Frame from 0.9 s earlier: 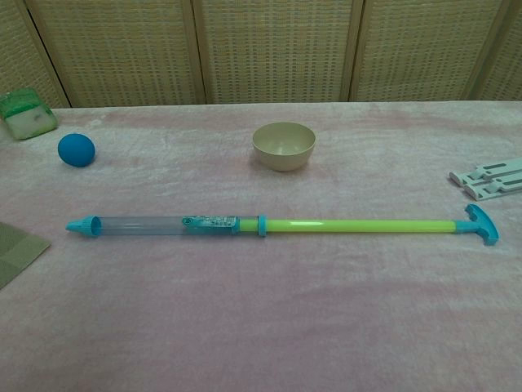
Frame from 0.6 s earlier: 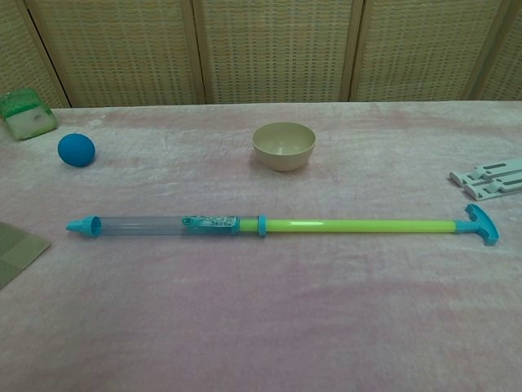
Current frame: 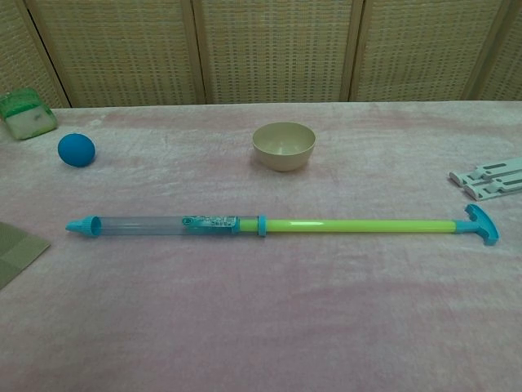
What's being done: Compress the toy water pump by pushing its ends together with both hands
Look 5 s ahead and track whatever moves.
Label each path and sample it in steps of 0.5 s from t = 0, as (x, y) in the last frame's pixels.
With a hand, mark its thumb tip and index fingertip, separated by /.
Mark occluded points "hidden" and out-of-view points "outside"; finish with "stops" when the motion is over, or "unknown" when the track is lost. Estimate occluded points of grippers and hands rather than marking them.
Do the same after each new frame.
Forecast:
green and blue toy water pump: (276, 225) (276, 225) (276, 225) (276, 225) (277, 226) (277, 227) (274, 212) (272, 196) (276, 182) (281, 180) (290, 181)
left robot hand: outside outside outside outside outside outside outside outside outside (70, 209)/(87, 176) (88, 229)/(101, 200)
right robot hand: outside outside (512, 225)/(495, 190) (484, 230)/(474, 209) (471, 240)/(463, 221) (463, 239)/(463, 228) (463, 209)/(463, 196) (463, 177)/(462, 164) (465, 149)/(464, 136) (472, 148)/(470, 135) (482, 149)/(481, 136)

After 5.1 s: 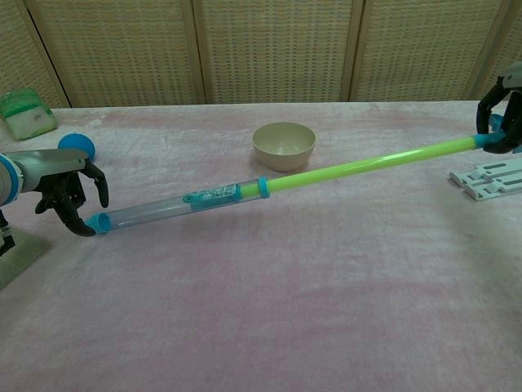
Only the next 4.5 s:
green and blue toy water pump: (292, 181) (294, 182) (296, 178) (294, 163) (303, 166) (303, 167) (316, 185) (323, 185) (323, 180) (324, 188)
left robot hand: (93, 234)/(104, 206) (100, 232)/(109, 212) (110, 225)/(117, 210) (119, 195)/(127, 180) (151, 187)/(158, 171) (167, 186)/(174, 168) (169, 200)/(186, 163) (126, 223)/(159, 141) (92, 213)/(128, 123) outside
right robot hand: (484, 149)/(483, 136) (487, 152)/(486, 139) (488, 152)/(486, 139) (469, 154)/(466, 139) (448, 168)/(444, 154) (429, 172)/(424, 158) (437, 191)/(430, 173) (495, 212)/(452, 159) (520, 196)/(480, 143) outside

